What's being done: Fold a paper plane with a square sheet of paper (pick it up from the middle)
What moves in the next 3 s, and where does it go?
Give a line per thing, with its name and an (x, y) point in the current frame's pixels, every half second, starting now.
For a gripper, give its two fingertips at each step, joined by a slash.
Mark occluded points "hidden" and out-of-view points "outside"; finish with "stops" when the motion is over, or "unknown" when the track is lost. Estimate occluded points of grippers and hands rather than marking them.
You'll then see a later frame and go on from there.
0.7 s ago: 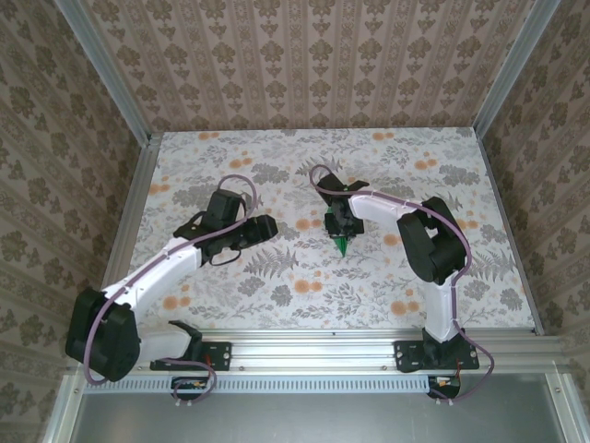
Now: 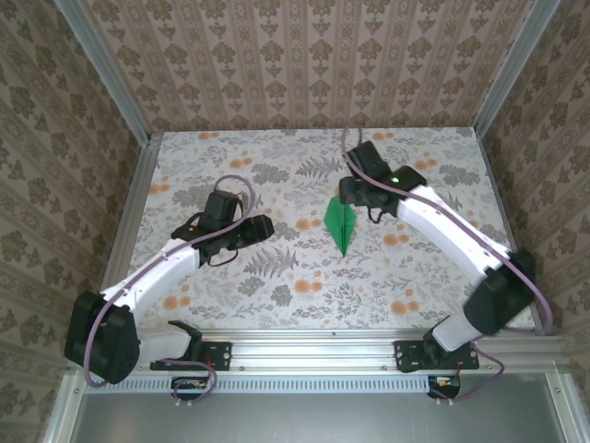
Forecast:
robot's left gripper: (251, 235)/(269, 228) (204, 225)/(234, 214) (148, 241)/(177, 222) (144, 235)/(174, 218) (164, 221)/(197, 216) (181, 211)/(212, 211) (179, 209)/(211, 208)
robot's right gripper: (347, 191)/(365, 191) (402, 206)/(439, 209) (401, 216)/(434, 219) (397, 208)/(429, 209) stops

